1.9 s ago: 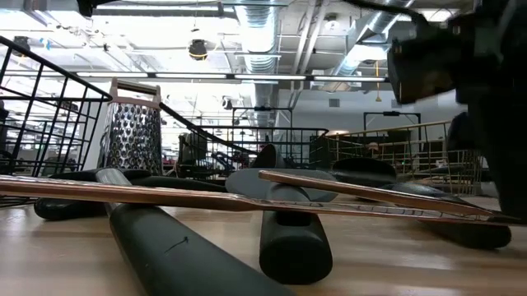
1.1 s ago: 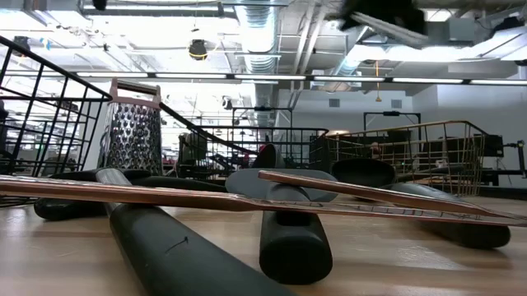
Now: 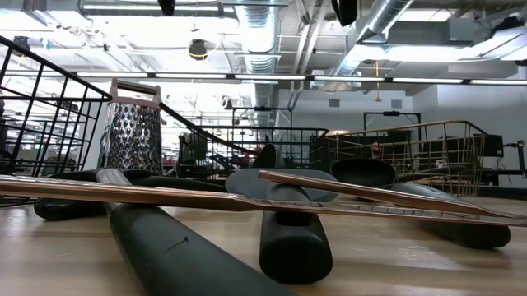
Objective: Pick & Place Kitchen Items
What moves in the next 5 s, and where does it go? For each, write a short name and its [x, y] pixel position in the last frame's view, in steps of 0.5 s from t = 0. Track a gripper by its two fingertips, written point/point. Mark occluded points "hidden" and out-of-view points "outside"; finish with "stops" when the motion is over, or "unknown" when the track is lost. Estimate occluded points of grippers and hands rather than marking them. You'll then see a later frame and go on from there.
white and teal utensil: [301, 5] [296, 0] [296, 0] [295, 1] [295, 2] [296, 2] [297, 3] [299, 5] [296, 4] [242, 14] [133, 31]

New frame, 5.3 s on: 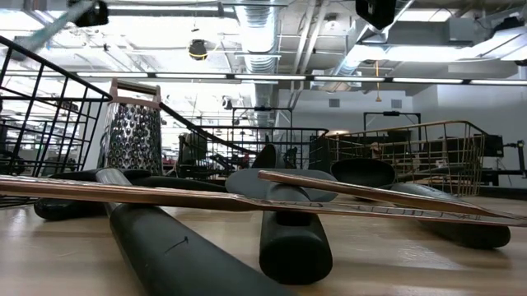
white and teal utensil: [51, 28] [13, 128] [2, 197] stops
copper slotted spatula: [395, 197] [395, 197] [395, 197] [395, 197] [395, 197] [395, 197] [395, 197] [399, 196] [405, 144] [408, 67] hidden
robot's left gripper: outside [28, 36]/[28, 36] outside outside outside outside [153, 1]/outside outside outside outside outside
robot's right gripper: outside outside outside/[316, 1] outside/[317, 3] [411, 66]/[411, 90] [391, 65]/[383, 103] [379, 124]/[367, 146] [353, 212]/[345, 213] [331, 223]/[332, 223] outside outside

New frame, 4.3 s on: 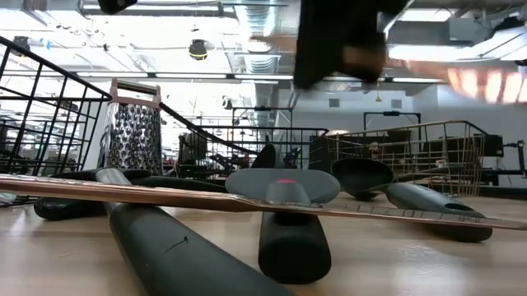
copper slotted spatula: [408, 67] hidden hidden hidden hidden hidden hidden [72, 9] [40, 29] [20, 41] [14, 76]
robot's left gripper: outside outside outside outside outside outside outside [82, 27]/[82, 27] [43, 37]/[43, 37] outside outside
robot's right gripper: [296, 92]/[296, 93] outside outside outside outside outside outside outside outside outside outside

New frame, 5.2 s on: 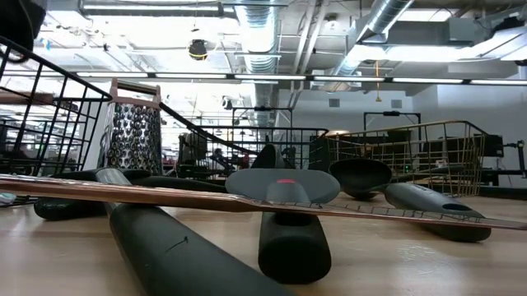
copper slotted spatula: [10, 98] [10, 150] hidden hidden hidden hidden hidden hidden hidden hidden hidden
robot's left gripper: outside outside outside outside outside outside outside outside outside [117, 88]/outside [101, 191]/outside
robot's right gripper: outside outside outside outside outside/[410, 27] [432, 137]/[349, 179] [193, 53]/[216, 137] outside outside outside outside

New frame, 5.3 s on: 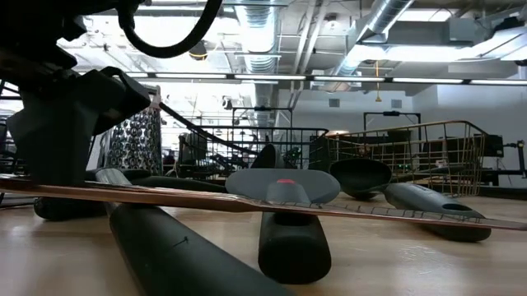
copper serrated knife: [247, 204] [251, 212] [263, 197] [215, 130] [166, 63] [128, 9] hidden hidden hidden hidden hidden
robot's left gripper: [61, 208]/outside [68, 217]/[12, 213] [71, 212]/[62, 210] [143, 8]/outside outside outside outside outside outside outside outside

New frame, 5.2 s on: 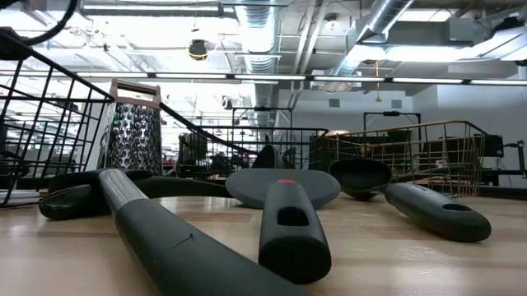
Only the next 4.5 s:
robot's left gripper: outside outside outside outside outside outside outside outside [182, 152]/[94, 140] [173, 199]/[101, 206]

